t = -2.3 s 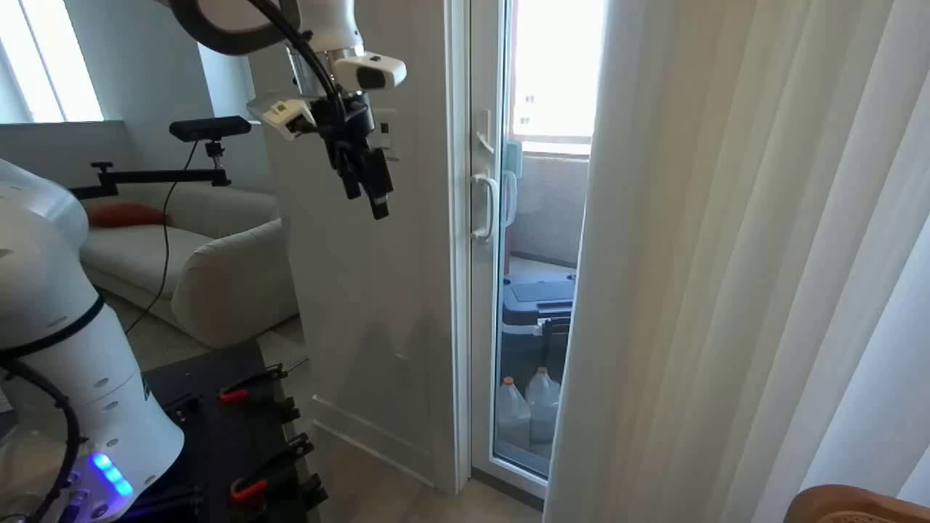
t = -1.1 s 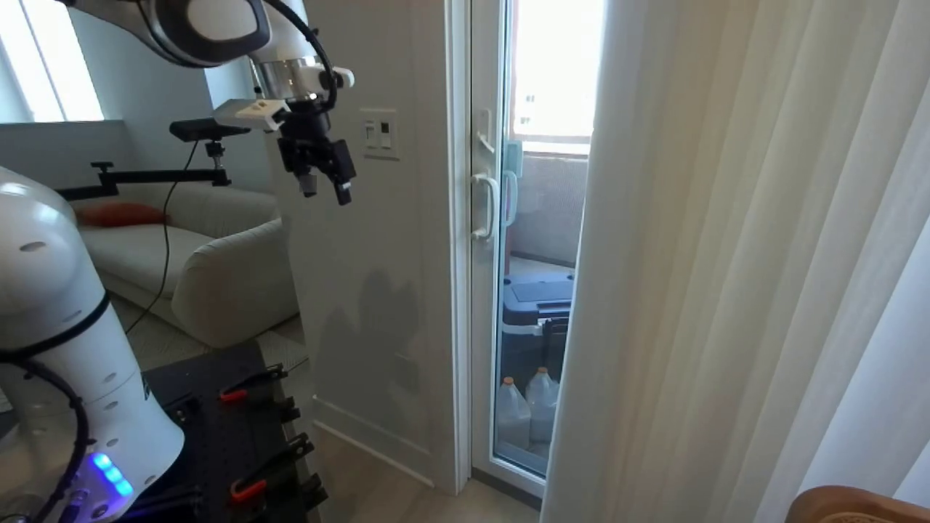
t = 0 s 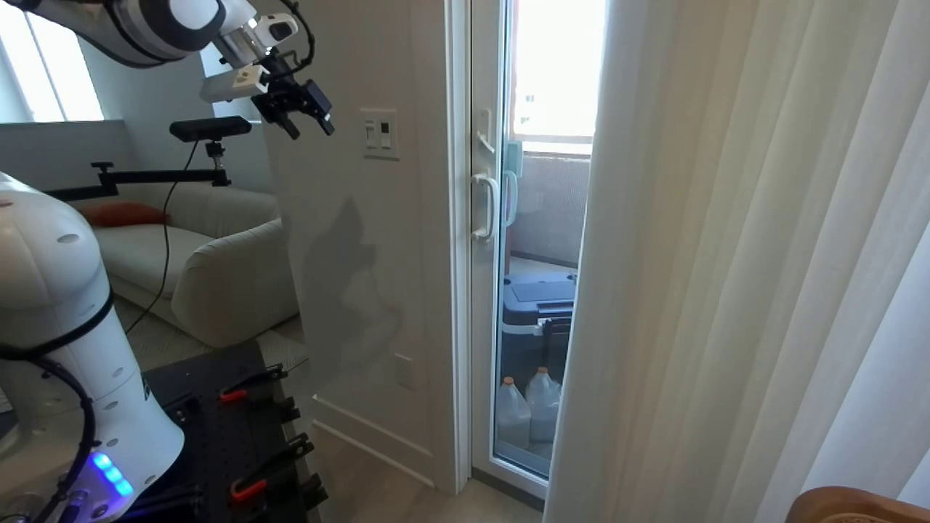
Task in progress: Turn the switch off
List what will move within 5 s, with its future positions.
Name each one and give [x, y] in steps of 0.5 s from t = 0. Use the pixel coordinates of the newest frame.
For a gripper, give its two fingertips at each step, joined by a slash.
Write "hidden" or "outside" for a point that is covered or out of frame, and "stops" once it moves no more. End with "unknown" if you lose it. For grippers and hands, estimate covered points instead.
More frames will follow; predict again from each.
gripper: [331, 132]/[299, 137] [338, 120]/[309, 123] [342, 111]/[325, 112] [341, 113]/[341, 113] [348, 112]/[348, 112] [357, 115]/[356, 115] [360, 118]/[360, 118] stops

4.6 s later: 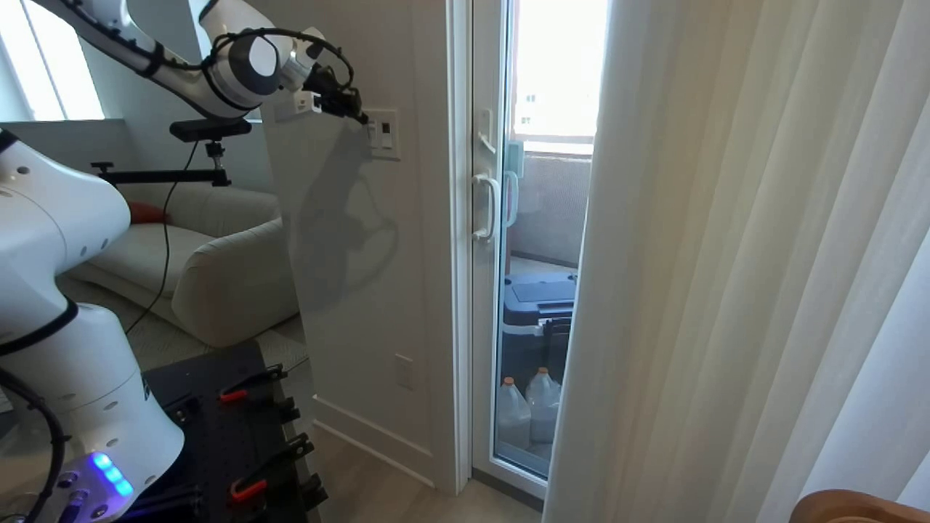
gripper: [366, 120]/[366, 120] [366, 120]/[366, 120] [380, 130]/[379, 130] [383, 154]/[383, 154] [346, 153]/[341, 154] [346, 124]/[325, 129] [351, 117]/[322, 122] [350, 110]/[333, 114] [349, 111]/[348, 112] [356, 114]/[356, 114] [360, 116]/[360, 116]

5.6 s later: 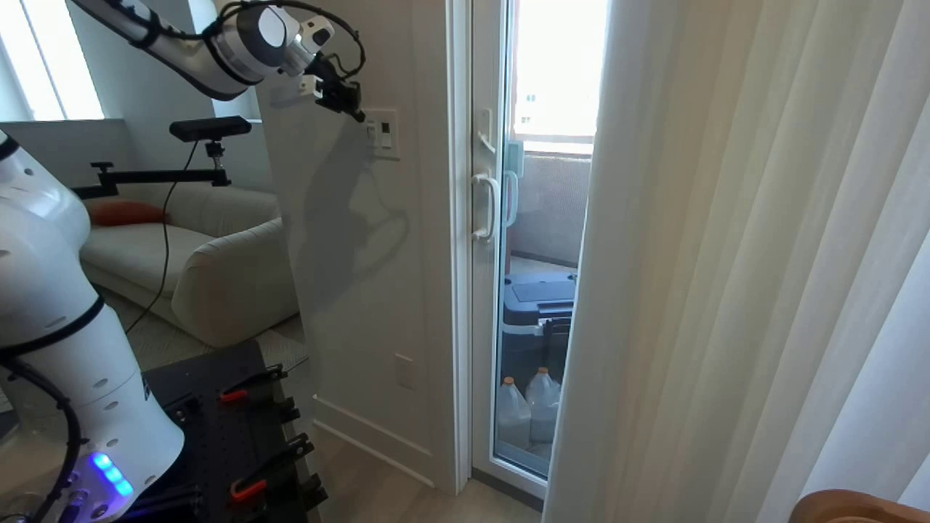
gripper: [363, 119]/[362, 119] [364, 120]/[364, 120] [365, 122]/[365, 122] [366, 120]/[366, 120] [367, 120]/[366, 120] [367, 120]/[367, 120] [373, 120]/[373, 120] [382, 147]/[382, 147] [366, 159]/[358, 160] [359, 148]/[330, 152] [351, 131]/[305, 134]

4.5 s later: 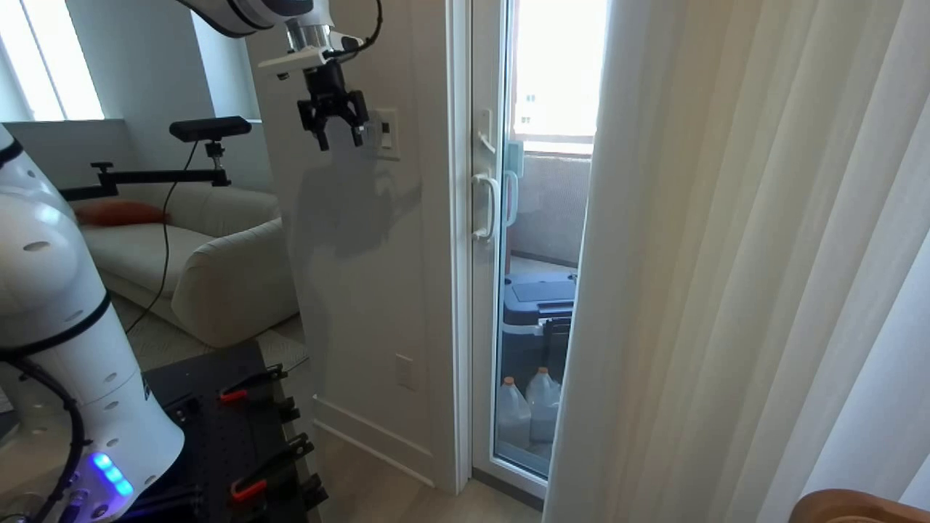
gripper: [359, 146]/[328, 150] [351, 130]/[304, 133] [344, 122]/[293, 123] [341, 122]/[291, 124] [331, 118]/[290, 129] [337, 117]/[321, 125] [343, 122]/[343, 122] [355, 125]/[355, 125] [363, 125]/[363, 126] stops

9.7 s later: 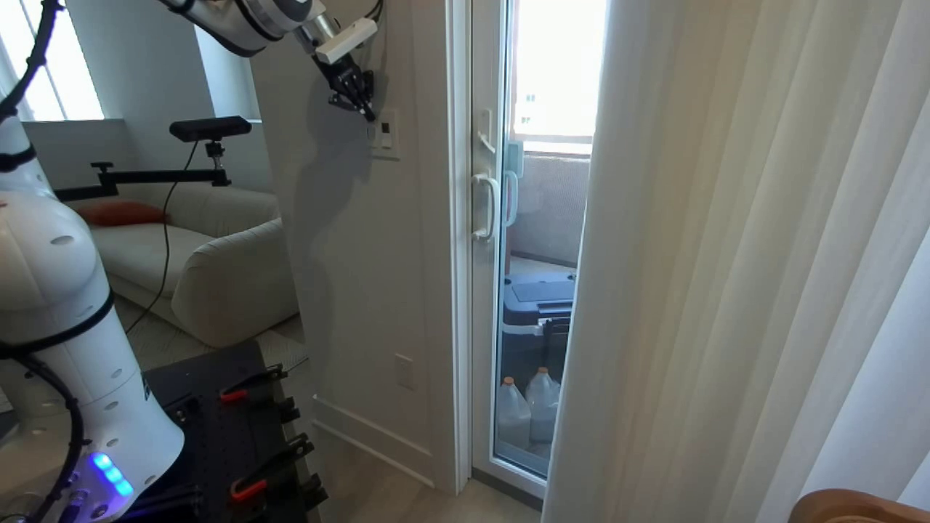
gripper: [372, 120]/[372, 120] [372, 127]/[372, 127] [372, 132]/[372, 132] [370, 127]/[369, 127] [367, 121]/[366, 122] [365, 121]/[365, 121] [367, 124]/[367, 124] [368, 126]/[368, 126] [363, 144]/[363, 144] [363, 147]/[362, 147] [364, 140]/[364, 140]

